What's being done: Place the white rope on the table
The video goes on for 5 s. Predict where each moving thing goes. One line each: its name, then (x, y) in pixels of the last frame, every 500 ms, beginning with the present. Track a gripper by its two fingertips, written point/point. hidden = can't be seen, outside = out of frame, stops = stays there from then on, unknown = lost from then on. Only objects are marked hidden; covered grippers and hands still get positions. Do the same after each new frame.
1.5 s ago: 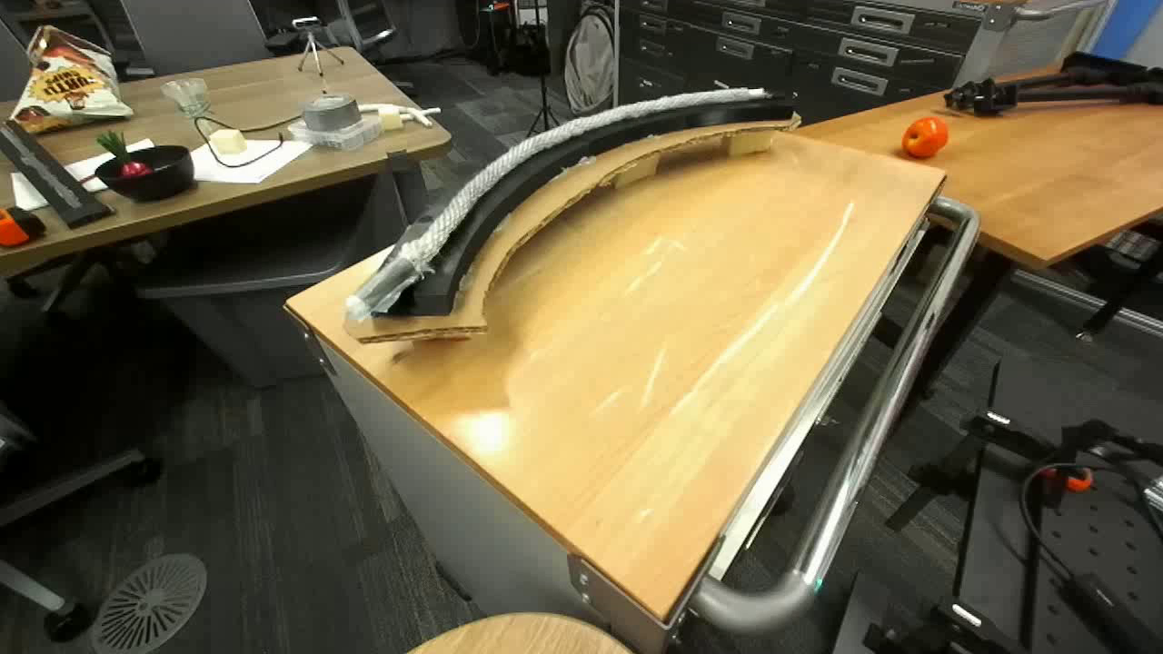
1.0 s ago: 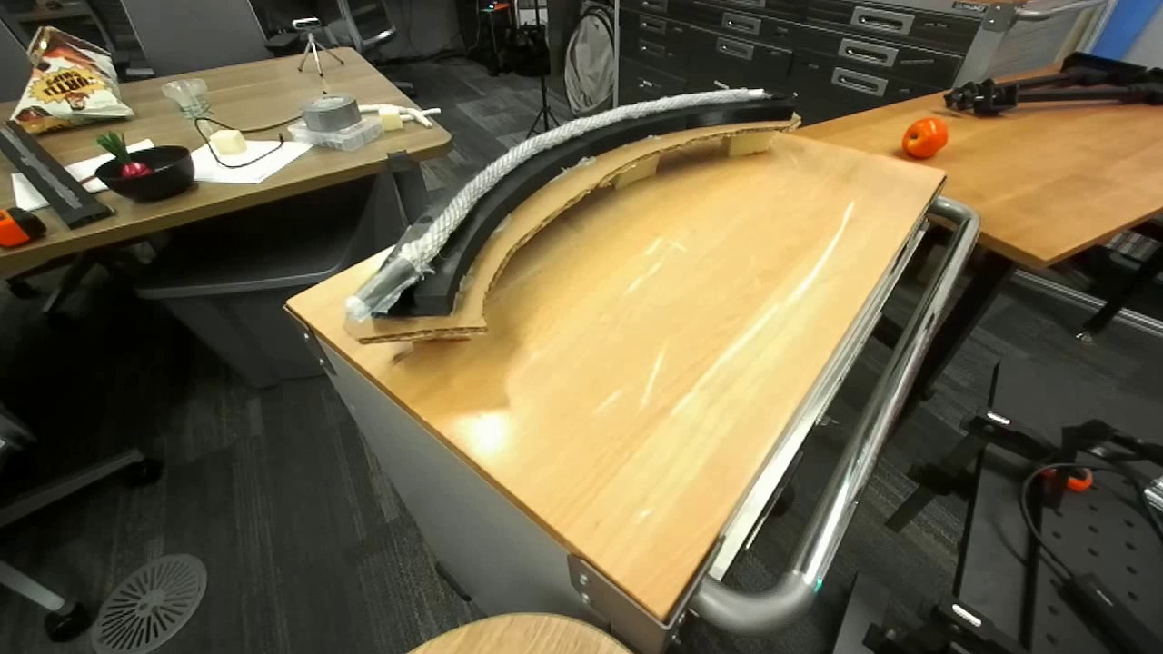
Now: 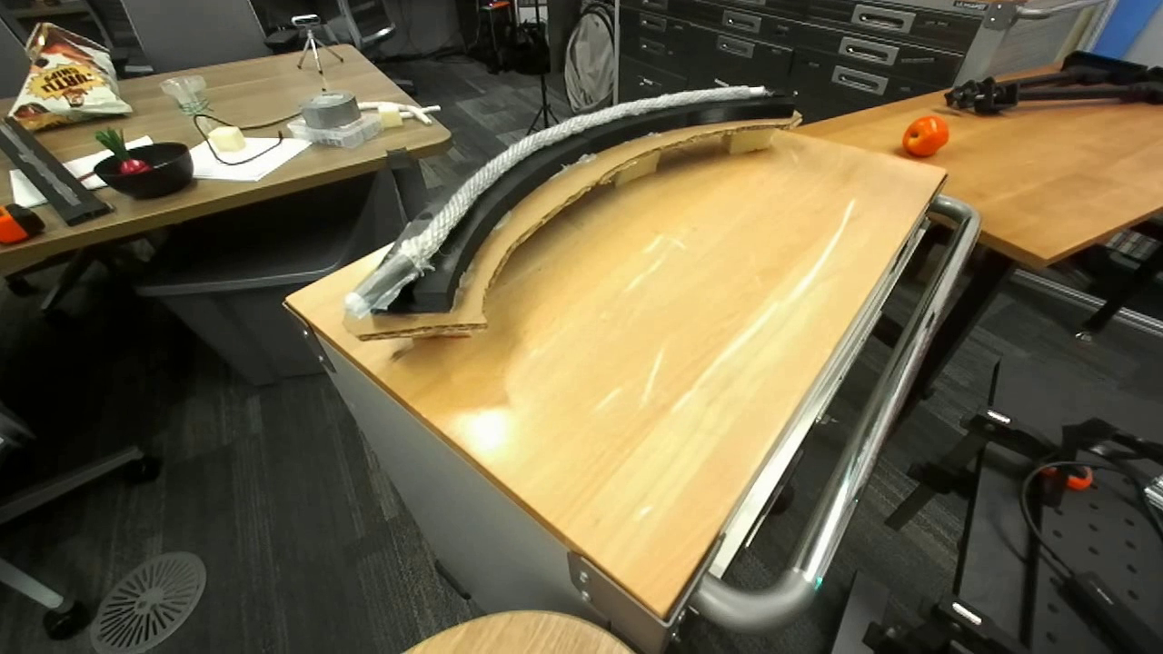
gripper: outside outside outside outside outside outside outside outside outside (460, 13)/(546, 44) (466, 26)/(555, 56)

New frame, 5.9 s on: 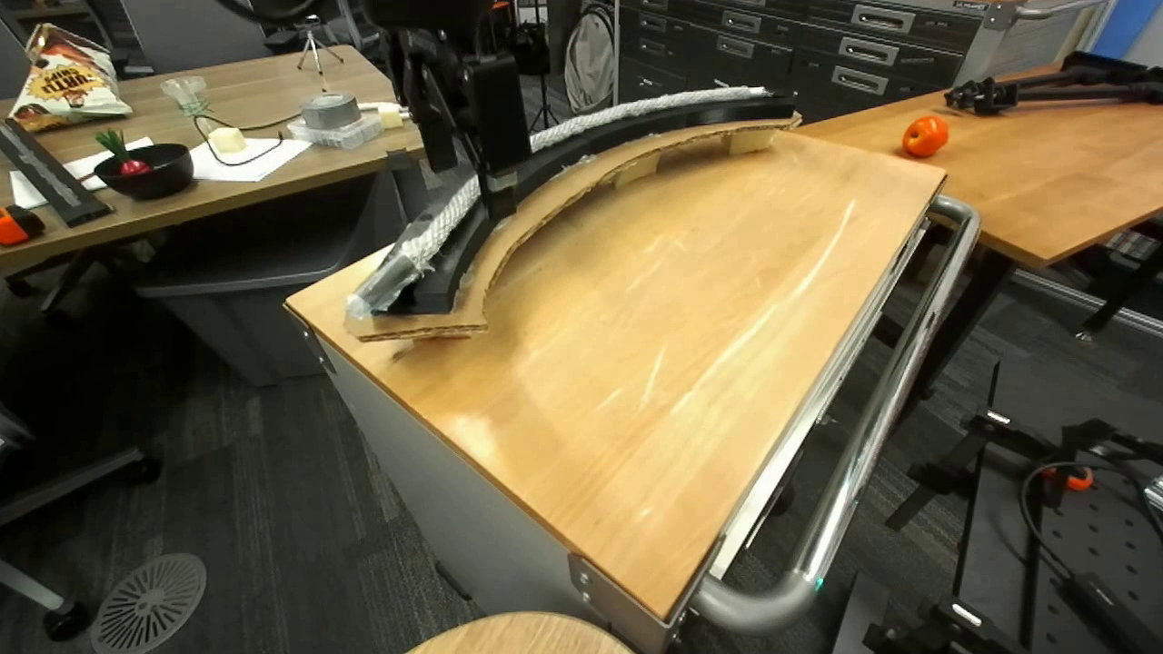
white rope: (527, 151) (527, 151) (527, 151) (525, 151) (534, 146) (552, 139) (569, 137) (571, 152) (574, 178) (579, 193) (582, 210)
gripper: (446, 173)/(501, 217) (407, 205)/(461, 253) (408, 233)/(444, 264) (414, 249)/(433, 266) (430, 250)/(434, 254) (498, 168)/(504, 169) (582, 179)/(590, 177) (596, 199)/(602, 200) (639, 256)/(646, 259) (641, 311)/(649, 316) (652, 238)/(726, 284)

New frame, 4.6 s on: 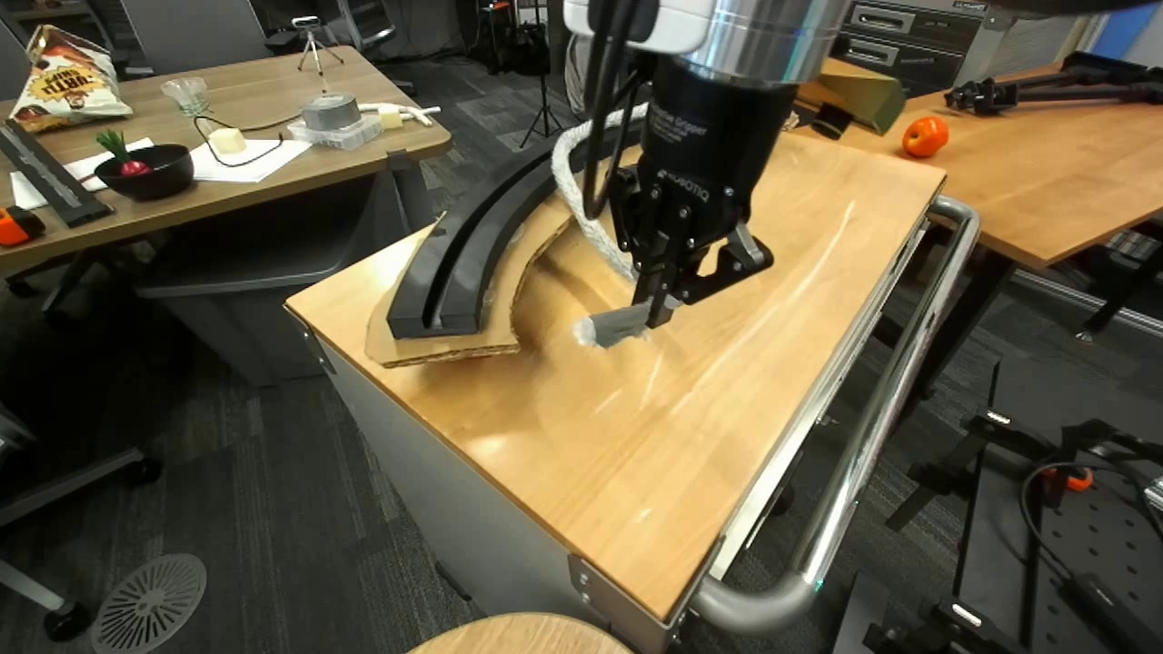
gripper: (643, 314)/(655, 324) (649, 178)/(744, 233) (634, 1)/(787, 74) outside/(732, 9) outside outside outside outside (662, 32)/(714, 54) (636, 92)/(668, 104) (634, 117)/(648, 121)

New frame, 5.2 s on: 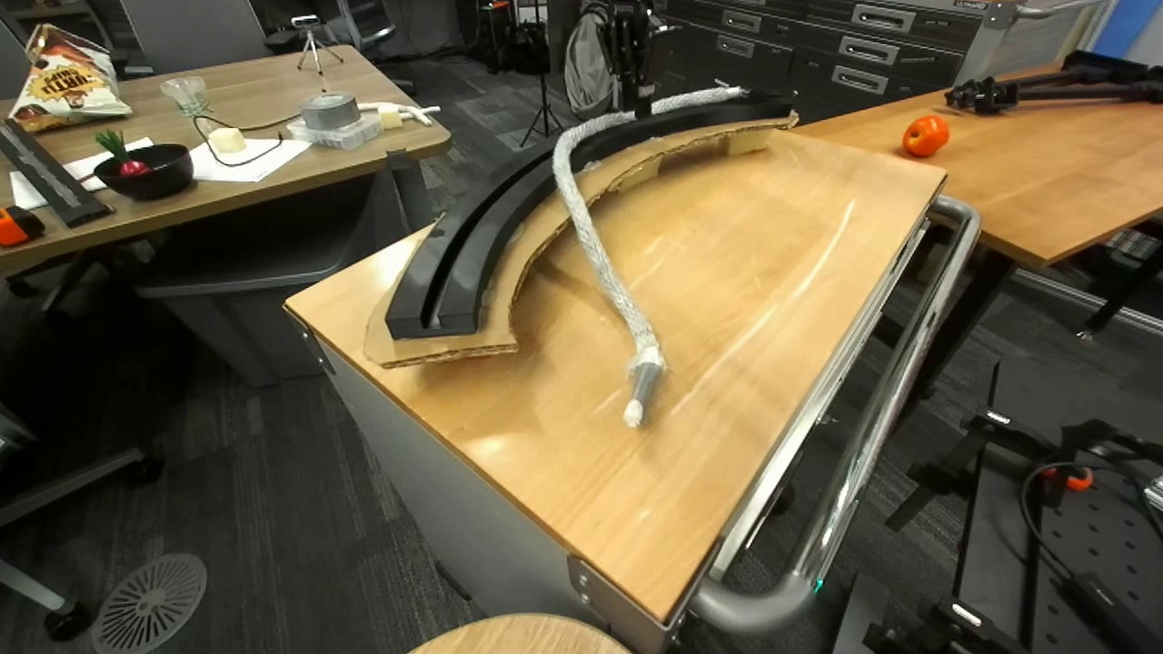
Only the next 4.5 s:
white rope: (583, 214) (580, 211) (582, 214) (583, 216) (601, 188) (610, 203) (618, 225) (642, 235) (663, 243) (663, 243)
gripper: (633, 117)/(645, 120) (625, 119)/(650, 126) (625, 117)/(642, 122) (632, 121)/(635, 122) (636, 89)/(639, 92) (666, 64)/(668, 67) (696, 159)/(698, 162) (735, 198)/(736, 201) (772, 174)/(775, 192) (823, 129)/(836, 169)

